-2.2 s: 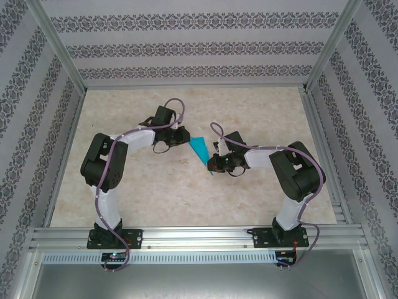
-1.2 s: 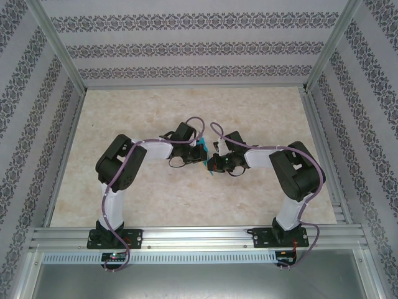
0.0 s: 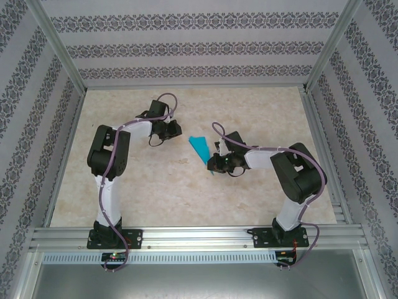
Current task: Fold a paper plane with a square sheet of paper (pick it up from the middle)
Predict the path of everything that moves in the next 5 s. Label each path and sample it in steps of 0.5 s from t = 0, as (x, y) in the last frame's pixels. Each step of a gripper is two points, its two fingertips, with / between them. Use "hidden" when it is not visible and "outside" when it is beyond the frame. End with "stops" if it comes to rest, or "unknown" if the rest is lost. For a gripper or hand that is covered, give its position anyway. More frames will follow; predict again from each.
blue folded paper plane: (201, 150) (202, 151) (202, 151) (203, 151) (203, 151) (204, 150) (217, 151) (218, 154) stops
robot's left gripper: (178, 134)/(180, 133) (179, 139)/(188, 137) (198, 145)/(211, 147) (196, 150)/(206, 152) (199, 148)/(200, 148) (202, 139)/(202, 139) (213, 145)/(213, 145) (211, 150)/(211, 150) stops
robot's right gripper: (207, 168)/(208, 169) (217, 138)/(229, 141) (244, 146)/(260, 154) (246, 145)/(262, 154) (245, 146)/(261, 155) (243, 144)/(258, 152) (235, 146)/(245, 152) (219, 157)/(224, 159) (216, 158)/(223, 161) (211, 160)/(220, 164) (211, 159)/(220, 163)

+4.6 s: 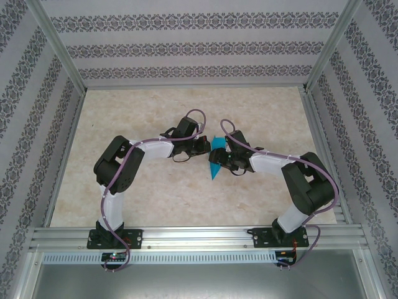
blue folded paper plane: (217, 154) (217, 155) (217, 155) (222, 155) (224, 156) (223, 156) (216, 144) (209, 134) stops
robot's left gripper: (210, 149)/(210, 149) (210, 150)/(210, 150) (209, 150)/(209, 150) (187, 143)/(197, 139) (171, 147)/(187, 142) (166, 147)/(186, 141) (158, 146)/(177, 139) (149, 148)/(169, 141) (149, 150)/(169, 142) (144, 146)/(164, 138) (108, 136)/(131, 128)
robot's right gripper: (211, 159)/(220, 163) (212, 160)/(219, 163) (214, 162)/(216, 163) (223, 159)/(223, 159) (225, 161)/(227, 161) (223, 161)/(226, 162) (221, 152)/(222, 152) (209, 138)/(210, 138) (206, 139)/(208, 139) (200, 129)/(214, 129) (248, 109)/(271, 116)

